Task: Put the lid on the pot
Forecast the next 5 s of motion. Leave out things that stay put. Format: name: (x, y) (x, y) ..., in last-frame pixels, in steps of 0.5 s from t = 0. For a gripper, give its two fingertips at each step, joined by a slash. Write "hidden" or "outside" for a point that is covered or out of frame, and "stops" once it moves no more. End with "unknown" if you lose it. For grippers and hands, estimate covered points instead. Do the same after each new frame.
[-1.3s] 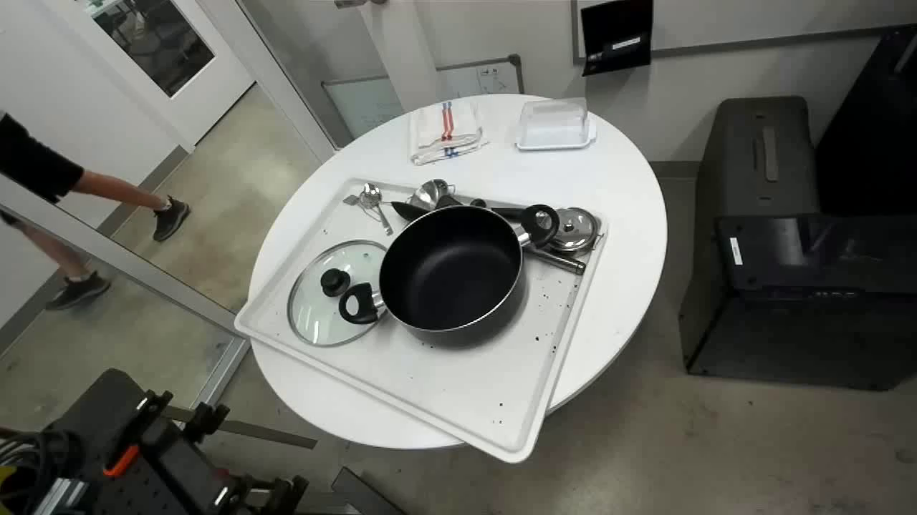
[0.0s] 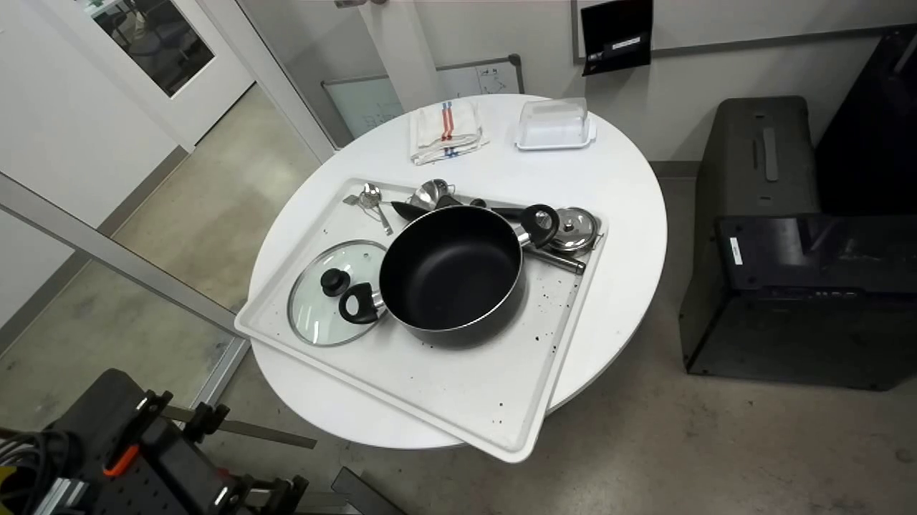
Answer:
gripper: outside outside (81, 177)/(41, 152) (181, 208)/(147, 188) (245, 233)/(216, 217) (285, 243)/(258, 228) (307, 258)/(283, 240) (327, 272)/(304, 254) (341, 284)/(320, 266) (345, 285)/(325, 267) (344, 279)/(333, 269)

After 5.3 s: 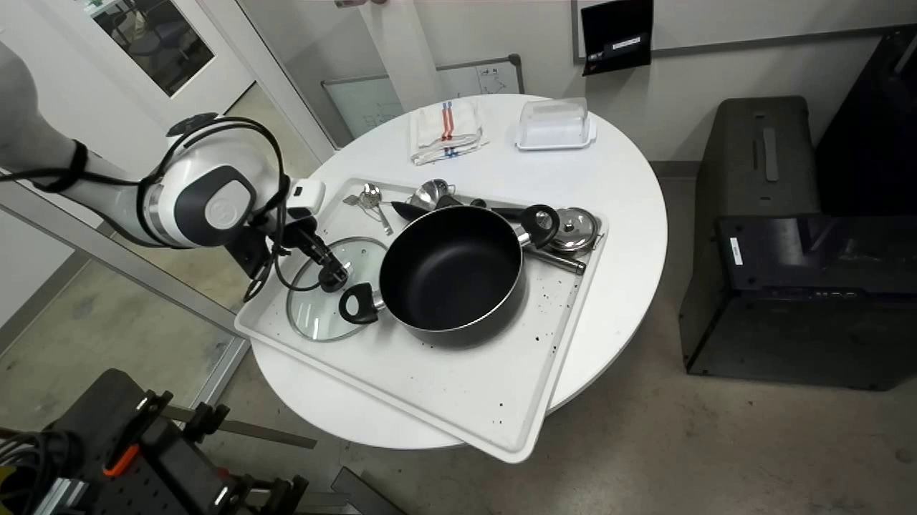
glass lid with black knob: (341, 289) (334, 283) (328, 268) (323, 241) (318, 213) (352, 217) (387, 220) (420, 234) (443, 243) (446, 248) (446, 253)
gripper: (344, 278)/(333, 268) (340, 276)/(329, 267) (325, 255)/(313, 246) (308, 226)/(296, 217) (319, 202)/(308, 189) (351, 199)/(343, 181) (385, 213)/(381, 191) (418, 228)/(418, 204) (441, 239)/(442, 216) (447, 244)/(450, 222) (446, 248)/(449, 225)

